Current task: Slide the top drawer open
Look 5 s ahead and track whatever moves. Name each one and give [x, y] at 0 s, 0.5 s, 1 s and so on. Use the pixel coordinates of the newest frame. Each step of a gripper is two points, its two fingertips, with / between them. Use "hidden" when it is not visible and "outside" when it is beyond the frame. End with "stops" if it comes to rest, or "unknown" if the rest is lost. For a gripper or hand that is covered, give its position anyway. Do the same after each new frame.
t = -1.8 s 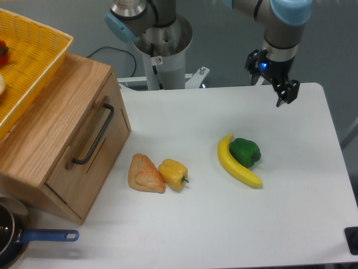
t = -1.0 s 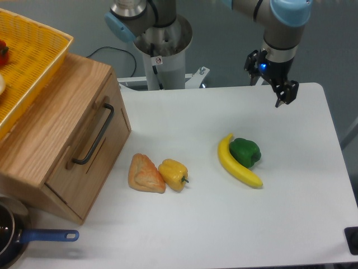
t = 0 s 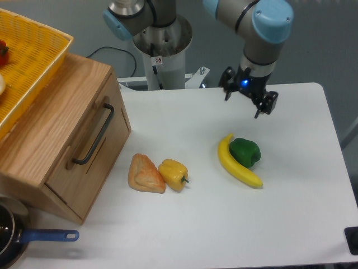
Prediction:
gripper: [257, 114]/[229, 98] [226, 129]/[197, 116] [203, 136]/[173, 123] [176, 141]/[145, 129] [163, 142]/[131, 129] [148, 138]/[116, 124] [148, 136]/[115, 122] [143, 134]/[111, 119] [138, 134]/[105, 119] stops

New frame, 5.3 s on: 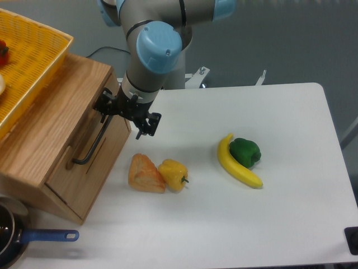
wooden drawer with black handle: [55, 129] [55, 129] [55, 129] [55, 129] [59, 131] [64, 133] [69, 134] [71, 135] [73, 136] [77, 138] [81, 139]
gripper: [137, 136]/[105, 121] [134, 137]/[102, 122] [135, 138]/[103, 123] [136, 139]/[104, 124] [141, 140]/[109, 125] [148, 139]/[116, 126] [152, 139]/[120, 126] [153, 142]/[121, 128] [155, 143]/[123, 130] [159, 144]/[127, 131] [164, 144]/[132, 131]

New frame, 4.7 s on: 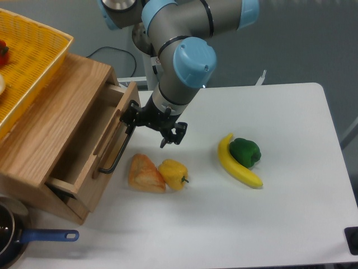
wooden drawer with black handle: [79, 138] [82, 139] [84, 140] [88, 141] [92, 143] [97, 144] [101, 146] [103, 147] [105, 147] [106, 148] [108, 148]
gripper: [161, 144]/[129, 131] [165, 144]/[133, 131] [167, 144]/[135, 132] [171, 144]/[139, 132] [177, 144]/[145, 132] [182, 143]/[150, 131] [187, 143]/[155, 131] [189, 143]/[157, 132] [192, 143]/[160, 132] stops

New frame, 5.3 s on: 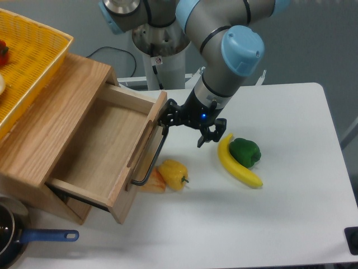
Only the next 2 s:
gripper: [199, 143]/[166, 132] [201, 143]/[168, 132] [201, 142]/[168, 131] [205, 137]/[172, 127] [224, 134]/[190, 122]

